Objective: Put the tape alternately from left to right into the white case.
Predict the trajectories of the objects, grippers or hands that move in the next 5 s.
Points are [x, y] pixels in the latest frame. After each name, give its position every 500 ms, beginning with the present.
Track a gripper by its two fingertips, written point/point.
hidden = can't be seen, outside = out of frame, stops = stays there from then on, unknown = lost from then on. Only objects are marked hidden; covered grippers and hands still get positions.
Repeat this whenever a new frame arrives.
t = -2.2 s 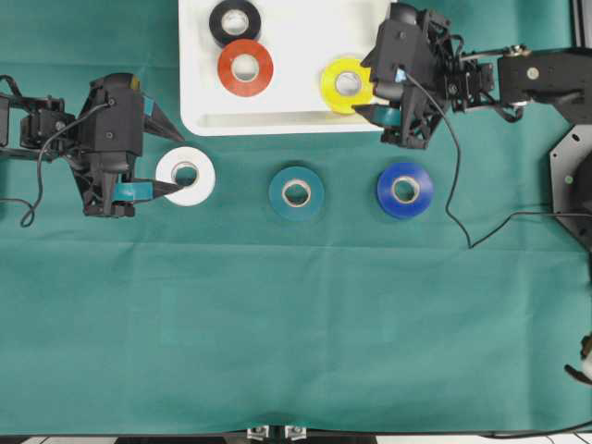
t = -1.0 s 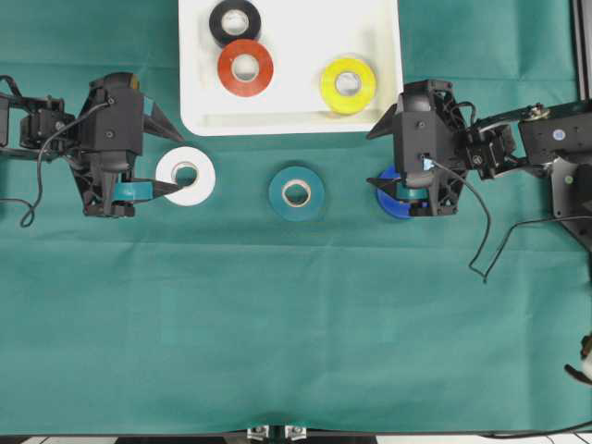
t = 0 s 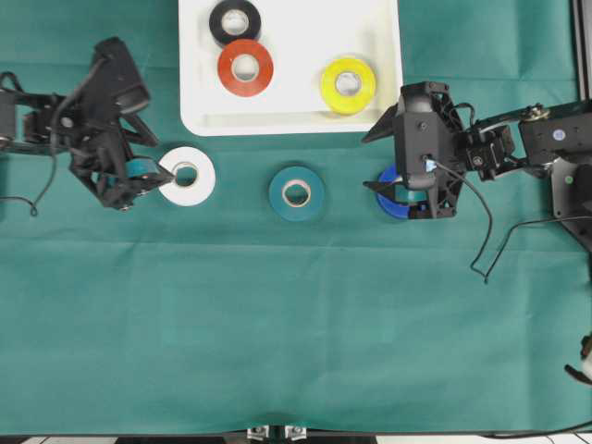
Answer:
white tape roll: [185, 176] [185, 177] [186, 178] [187, 183] [195, 185] [213, 173] [260, 101] [306, 63] [324, 45] [331, 32] [339, 24]
robot's left gripper: [155, 136]/[176, 185] [170, 141]/[194, 188] [177, 158]/[184, 171] [180, 164]/[182, 168] [185, 168]/[187, 172] [208, 153]/[210, 157] [257, 80]/[259, 85] [307, 37]/[308, 42] [326, 23]/[327, 28] [329, 15]/[332, 29] outside/[336, 53]
robot's right gripper: [367, 188]/[368, 137] [367, 188]/[368, 137] [366, 192]/[366, 140] [365, 192]/[366, 140] [365, 192]/[366, 140] [365, 192]/[366, 141] [365, 193]/[366, 141] [366, 197]/[366, 146] stops

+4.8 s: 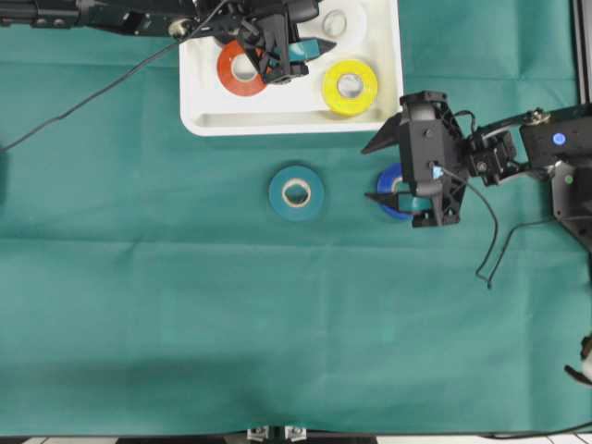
white tape roll: [336, 23] [343, 25] stops
robot's left gripper: outside/[336, 53] outside/[337, 56] [307, 33]/[313, 94] [285, 74]/[286, 135] [267, 120]/[261, 181] [248, 150]/[241, 209] [247, 151]/[240, 210] [245, 152]/[238, 211] [246, 152]/[239, 211] [245, 156]/[237, 215] [245, 157]/[237, 216]
robot's right gripper: [369, 199]/[368, 148] [368, 199]/[368, 148] [369, 200]/[368, 149] [369, 199]/[368, 149] [369, 199]/[368, 149] [369, 200]/[368, 149] [372, 200]/[371, 150] [395, 199]/[396, 149] [410, 196]/[414, 148] [407, 187]/[414, 141] [396, 188]/[402, 147]

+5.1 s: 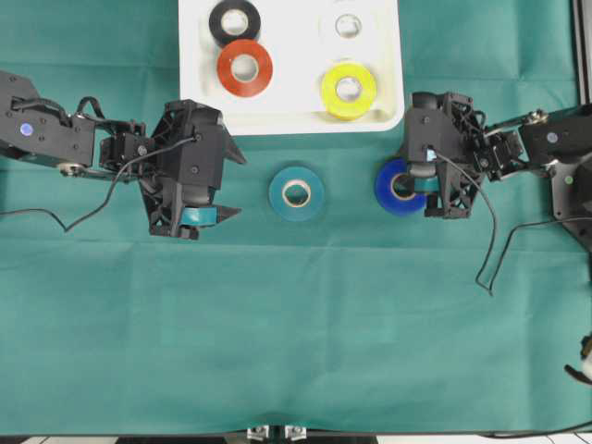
blue tape roll: [402, 187] [392, 176] [377, 161] [348, 126] [316, 73] [307, 38] [300, 19] [295, 22] [289, 24] stops
robot's right gripper: [397, 184]/[401, 152] [395, 171]/[398, 154] [375, 153]/[377, 134] [347, 114]/[351, 96] [312, 55]/[317, 38] [301, 10]/outside [300, 5]/outside [291, 21]/outside [292, 23]/outside [310, 62]/[327, 13] [327, 119]/[335, 66]

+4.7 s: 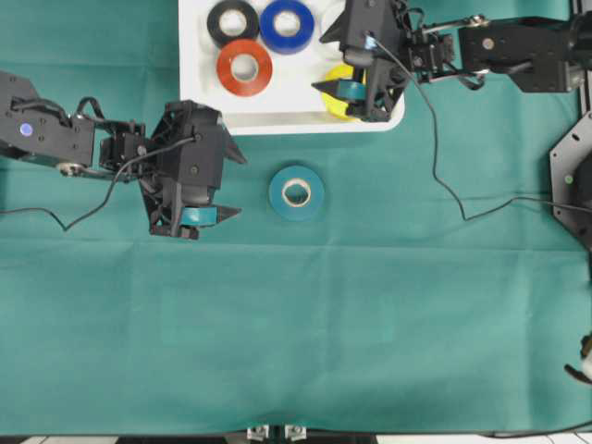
teal tape roll: [296, 193] [296, 193] [296, 193] [296, 193] [296, 193] [296, 193] [296, 194] [296, 195] [296, 196] [295, 202] [294, 209]
robot's left gripper: [245, 157]/[237, 216] [245, 157]/[237, 216] [246, 157]/[238, 216] [246, 159]/[237, 218] [263, 180]/[252, 237] [288, 193]/[276, 249] [301, 197]/[289, 252] [297, 196]/[286, 250] [294, 213]/[289, 233] [291, 220]/[291, 224] [294, 232]/[293, 237]
robot's right gripper: [315, 89]/[328, 38] [334, 137]/[339, 84] [350, 178]/[349, 124] [353, 189]/[351, 135] stops

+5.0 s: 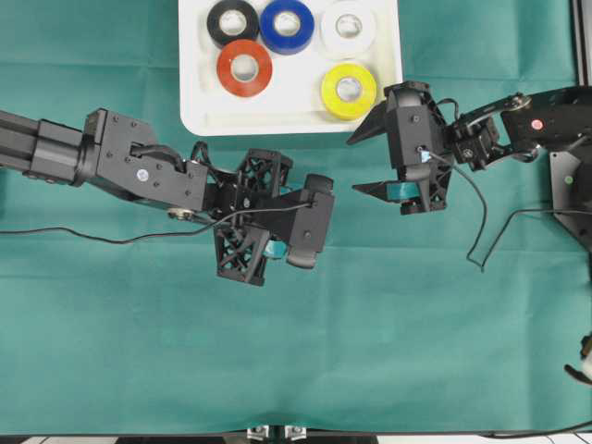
teal tape roll: [294, 209] [289, 195] [285, 148] [287, 95] [290, 78] [299, 94] stops
robot's left gripper: [294, 232]/[293, 237] [292, 220]/[291, 224] [291, 172]/[290, 177] [289, 108]/[289, 113] [294, 96]/[294, 101] [299, 80]/[295, 114] [297, 81]/[293, 114] [291, 107]/[284, 139] [276, 148]/[268, 179] [259, 178]/[252, 209] [251, 178]/[245, 209]

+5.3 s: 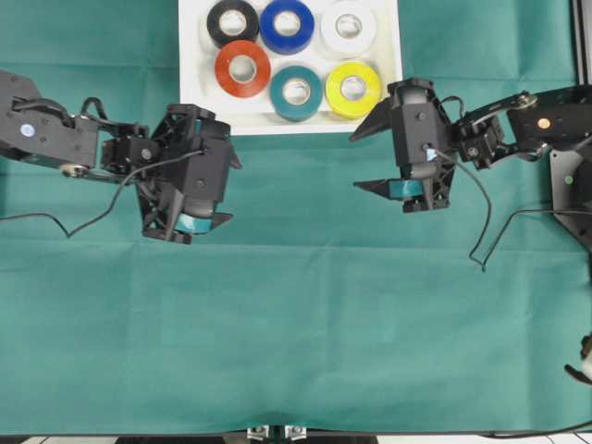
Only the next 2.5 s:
robot's left gripper: [239, 175]/[232, 207] [213, 172]/[206, 203] [191, 167]/[185, 199] [165, 163]/[159, 196] [138, 156]/[133, 190] [119, 147]/[115, 181]
robot's right gripper: [358, 189]/[355, 135] [374, 183]/[372, 126] [385, 182]/[382, 124] [411, 182]/[409, 123] [440, 183]/[438, 123] [462, 179]/[462, 120]

